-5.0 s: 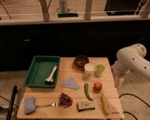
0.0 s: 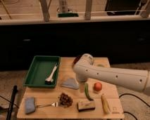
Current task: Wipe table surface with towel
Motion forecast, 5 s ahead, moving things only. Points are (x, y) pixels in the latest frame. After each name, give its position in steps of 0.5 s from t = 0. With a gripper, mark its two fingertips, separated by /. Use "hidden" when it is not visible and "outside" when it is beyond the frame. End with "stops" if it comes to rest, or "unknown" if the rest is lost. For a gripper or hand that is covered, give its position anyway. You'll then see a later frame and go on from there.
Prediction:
grey folded towel: (71, 84) (71, 84) (71, 84) (71, 84) (71, 84) (71, 84) (71, 84) (71, 83) (70, 83) (71, 82) (72, 81)
robot's right gripper: (82, 92)/(78, 76) (78, 91)/(75, 76) (77, 91)/(74, 76) (77, 91)/(74, 77) (78, 91)/(75, 78) (74, 91)/(70, 78) (73, 90)/(68, 78) (73, 87)/(70, 82) (72, 85)/(72, 84) (71, 84)/(71, 83) (73, 82)/(73, 81)

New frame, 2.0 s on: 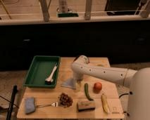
grey folded towel: (71, 84) (71, 84) (71, 84) (71, 83) (70, 83) (71, 82) (72, 81) (73, 78) (68, 78) (68, 84) (77, 83)
robot's right gripper: (78, 91)/(75, 78) (74, 91)/(70, 78) (73, 90)/(68, 78) (73, 87)/(70, 82) (72, 85)/(72, 84) (71, 84)/(71, 83) (73, 82)/(73, 81) (75, 77)/(74, 77) (68, 79)/(68, 79) (69, 85)/(69, 84) (78, 84)/(78, 83)

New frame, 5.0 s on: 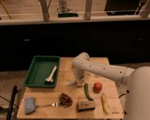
grey folded towel: (77, 83) (77, 79) (70, 78) (66, 80) (71, 81) (75, 81) (76, 77) (66, 78) (65, 83) (73, 85) (76, 80)
robot's right gripper: (78, 84)/(78, 83) (79, 79)/(78, 78) (70, 78)/(70, 77) (66, 82)/(65, 81) (71, 85)/(71, 85) (76, 82)/(76, 81) (75, 78)/(75, 77) (67, 79)/(66, 78) (67, 84)/(66, 84) (74, 85)/(73, 85) (77, 80)/(77, 79)

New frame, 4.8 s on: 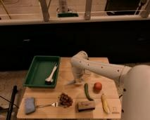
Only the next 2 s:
grey folded towel: (76, 81) (75, 77) (67, 77) (69, 81) (71, 84)
robot's right gripper: (77, 82)/(76, 82) (76, 78)/(76, 77) (68, 78)/(68, 77) (68, 83)/(67, 82) (73, 85)/(73, 84)

